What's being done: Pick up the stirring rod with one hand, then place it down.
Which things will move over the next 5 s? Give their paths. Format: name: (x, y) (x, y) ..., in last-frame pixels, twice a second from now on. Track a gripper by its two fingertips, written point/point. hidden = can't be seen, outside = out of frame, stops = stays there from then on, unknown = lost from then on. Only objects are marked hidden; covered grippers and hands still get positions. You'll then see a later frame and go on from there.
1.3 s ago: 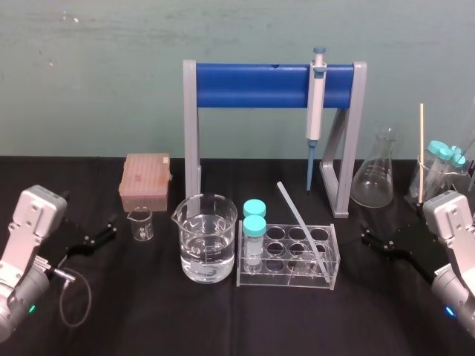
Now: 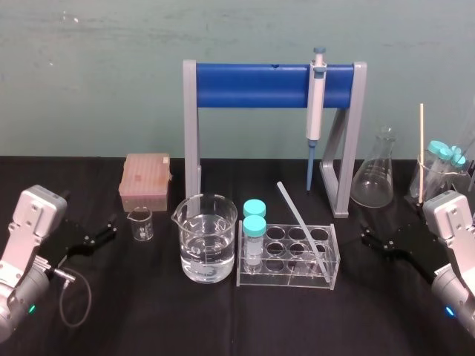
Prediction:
white stirring rod: (304, 231) (304, 231) (304, 231) (304, 231) (304, 231) (304, 231) (304, 231) (304, 231) (305, 230) (309, 212) (329, 158)
robot's right gripper: (361, 222)/(401, 202) (361, 222)/(401, 202) (360, 220)/(401, 199) (323, 199)/(360, 171) (291, 206)/(323, 182) (275, 218)/(303, 193) (272, 220)/(301, 195) (276, 216)/(297, 197) (285, 210)/(292, 204) (291, 199)/(294, 196) (320, 122)/(324, 120)

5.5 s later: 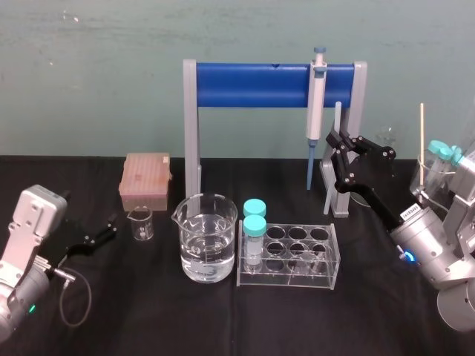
white stirring rod: (332, 158) (332, 159) (332, 158) (332, 158) (332, 158) (332, 158) (332, 158) (332, 158) (332, 164) (330, 181) (322, 199)
robot's right gripper: (330, 134)/(333, 132) (330, 135)/(334, 133) (330, 134)/(333, 133) (330, 134)/(333, 132) (330, 134)/(333, 132) (330, 134)/(333, 132) (330, 134)/(333, 132) (330, 134)/(333, 132) (330, 134)/(333, 132) (327, 157)/(330, 155) (316, 174)/(319, 172)

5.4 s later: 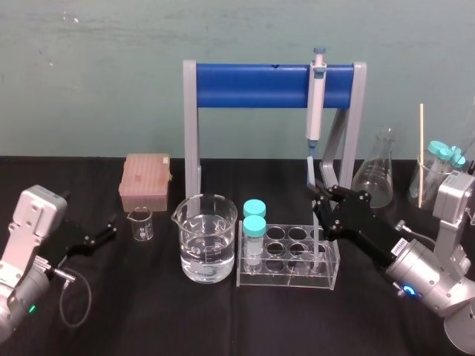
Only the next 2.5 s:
white stirring rod: (314, 212) (311, 222) (308, 226) (305, 230) stops
robot's right gripper: (307, 188)/(309, 186) (302, 200)/(304, 198) (301, 201)/(304, 199) (295, 203)/(306, 193) (287, 209)/(312, 187) (321, 165)/(357, 147)

